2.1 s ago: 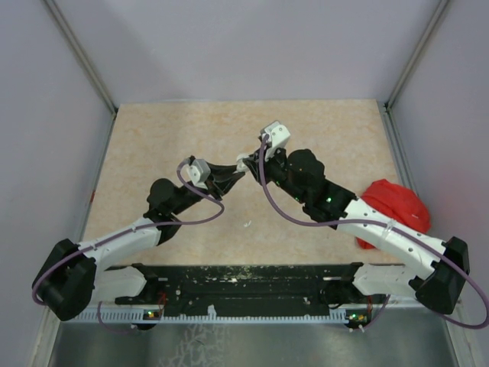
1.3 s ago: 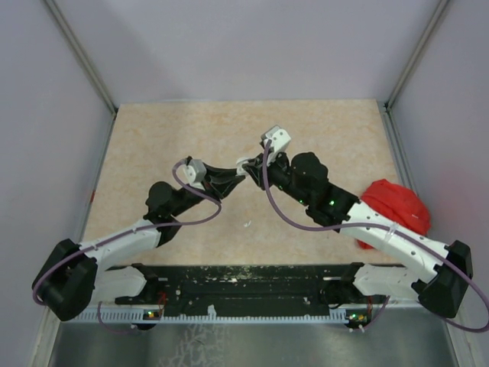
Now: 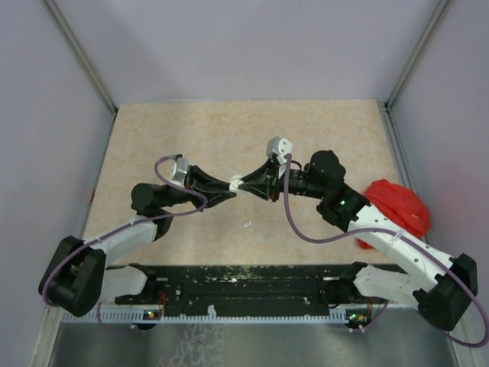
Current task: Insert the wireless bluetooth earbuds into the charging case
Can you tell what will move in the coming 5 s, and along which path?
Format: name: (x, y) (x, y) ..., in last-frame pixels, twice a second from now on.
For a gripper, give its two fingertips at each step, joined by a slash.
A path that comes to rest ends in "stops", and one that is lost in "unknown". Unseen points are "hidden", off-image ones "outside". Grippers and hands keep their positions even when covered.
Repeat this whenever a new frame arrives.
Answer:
white charging case: (237, 184) (235, 188) (234, 192) (232, 183) (217, 168) (201, 161) (196, 161) stops
white earbud: (240, 183) (240, 188) (240, 192) (246, 186) hidden hidden (277, 211) (277, 210) (277, 209) (277, 210) (285, 210)
robot's left gripper: (235, 188)/(235, 192) (233, 192)/(233, 197) (231, 195)/(231, 199) (230, 187)/(230, 192) (213, 167)/(215, 170) (196, 167)/(200, 169) (192, 165)/(196, 167) stops
robot's right gripper: (239, 184)/(241, 180) (239, 191)/(239, 186) (238, 194)/(239, 189) (244, 185)/(245, 181) (258, 184)/(261, 182) (271, 208)/(274, 206) (272, 208)/(277, 205) (269, 208)/(275, 203) (270, 209)/(274, 205) (273, 207)/(277, 204) (275, 207)/(278, 205)

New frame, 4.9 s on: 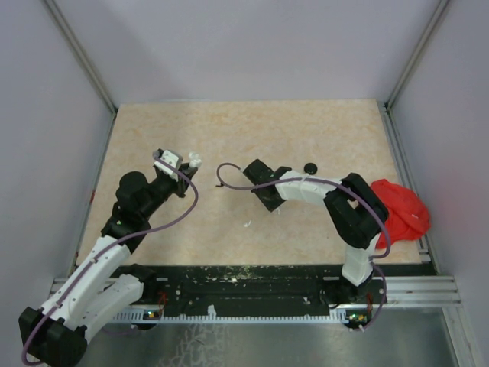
white charging case: (195, 160) (196, 161) (198, 162) (199, 163) (200, 163) (202, 164) (208, 166) (220, 166) (231, 169) (236, 173) (235, 171)
white earbud: (277, 211) (315, 211) (332, 214) (332, 214) (333, 215) (332, 215) (329, 213) hidden hidden hidden hidden
robot's left gripper: (192, 165)/(195, 167) (194, 166)/(197, 169) (195, 167)/(198, 170) (196, 168)/(200, 170) (197, 168)/(200, 171) (198, 169)/(201, 171) (205, 171)/(208, 174) (218, 172)/(221, 175) (230, 175)/(232, 178) stops
robot's right gripper: (275, 207)/(278, 205) (271, 206)/(275, 204) (304, 197)/(312, 196) (332, 210)/(340, 212) (334, 209)/(340, 212) (334, 213)/(339, 215) (326, 205)/(330, 206) (299, 170)/(303, 169) (270, 158)/(273, 156) (252, 157)/(255, 154) (240, 166)/(243, 162)

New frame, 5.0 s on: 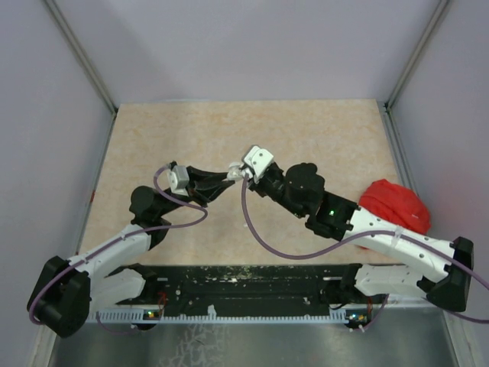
white charging case: (235, 171) (234, 172) (233, 172) (231, 171) (230, 174) (233, 178) (233, 179) (232, 180) (233, 180) (233, 181) (233, 187)
robot's left gripper: (232, 176)/(234, 180) (233, 176)/(234, 180) (232, 174)/(234, 177) (232, 174)/(234, 177) (232, 179)/(234, 183) (231, 180)/(233, 184) (232, 182)/(233, 185) (231, 182)/(233, 185) (229, 182)/(231, 186) (229, 184)/(231, 187) (227, 187)/(228, 191)
robot's right gripper: (241, 166)/(243, 162) (238, 168)/(240, 164) (238, 168)/(240, 165) (233, 172)/(236, 167) (231, 171)/(241, 161) (236, 168)/(247, 157) (235, 180)/(243, 171) (234, 172)/(242, 166) (236, 173)/(246, 167) (249, 164)/(259, 157) (247, 186)/(252, 176)

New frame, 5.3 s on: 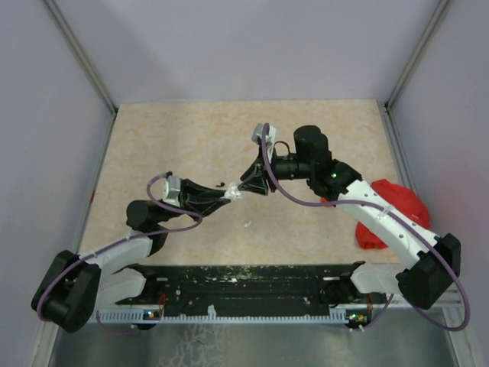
white charging case: (233, 193) (234, 197) (235, 200) (235, 201) (236, 203) (238, 207) (240, 210) (239, 207) (233, 192) (199, 169) (179, 163)
white earbud: (235, 195) (236, 200) (237, 202) (238, 204) (239, 206) (240, 209) (242, 212) (243, 214) hidden hidden hidden
robot's left gripper: (229, 194)/(230, 198) (230, 198)/(230, 202) (230, 199)/(230, 203) (231, 200)/(231, 204) (231, 198)/(232, 203) (232, 201)/(233, 210) (235, 206)/(235, 213) (236, 212)/(236, 215) (230, 197)/(231, 199) (201, 172)/(203, 174) (179, 169)/(181, 170)
robot's right gripper: (238, 186)/(241, 178) (236, 191)/(236, 185) (236, 195)/(236, 190) (238, 196)/(238, 192) (239, 194)/(239, 190) (239, 202)/(240, 198) (241, 204)/(241, 200) (241, 206)/(242, 202) (238, 193)/(244, 179) (249, 205)/(258, 196) (247, 224)/(252, 218)

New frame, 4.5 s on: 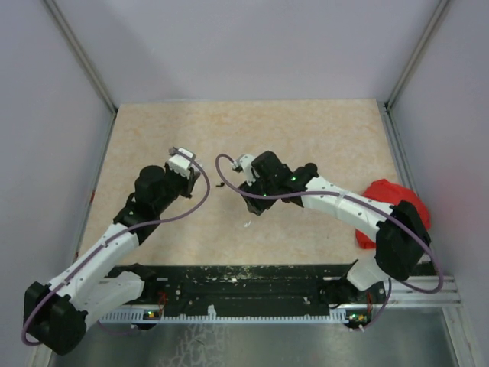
white charging case: (197, 167) (178, 163) hidden hidden hidden hidden (205, 168) (216, 175) (226, 182) stops
white earbud: (248, 224) hidden hidden hidden hidden hidden hidden hidden (225, 183) stops
robot's left gripper: (195, 171)/(198, 172) (177, 169)/(180, 170) (173, 167)/(175, 167) (172, 167)/(175, 167) (173, 167)/(176, 168) (181, 167)/(184, 168) (203, 173)/(205, 175) (217, 179)/(218, 181) (225, 186)/(226, 189) stops
robot's right gripper: (249, 209)/(258, 201) (246, 227)/(251, 221) (247, 229)/(252, 223) (242, 225)/(246, 220) (243, 226)/(246, 222) (245, 225)/(247, 223) (246, 195)/(248, 193) (236, 186)/(237, 184) (224, 180)/(225, 178) (224, 181)/(225, 179) (222, 185)/(223, 183)

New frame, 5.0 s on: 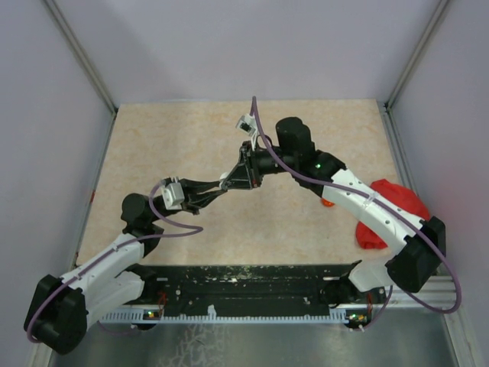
white charging case: (225, 181) (225, 181) (224, 181) (223, 180) (221, 179) (221, 174) (222, 168) (223, 170) (225, 174) (227, 185) (230, 190)
white earbud: hidden hidden hidden hidden hidden hidden hidden (228, 172) (229, 176) (230, 186) hidden
white earbud: (222, 185) (222, 185) (220, 185) (219, 185) (218, 183) (219, 178) (220, 174) (222, 175) (223, 179) (224, 188) hidden
robot's left gripper: (225, 185)/(226, 188) (224, 185)/(225, 188) (223, 185)/(225, 188) (223, 185)/(224, 188) (221, 183)/(222, 186) (222, 175)/(224, 177) (221, 173)/(223, 176) (224, 176)/(225, 178) (224, 179)/(226, 181) (225, 188)/(226, 191) (229, 193)/(230, 196)
robot's right gripper: (222, 185)/(223, 183) (221, 186)/(222, 184) (222, 186)/(223, 184) (220, 183)/(221, 182) (219, 180)/(221, 179) (221, 170)/(223, 170) (224, 167)/(225, 167) (229, 164)/(231, 163) (230, 167)/(235, 164) (233, 182)/(240, 169) (231, 193)/(233, 182)

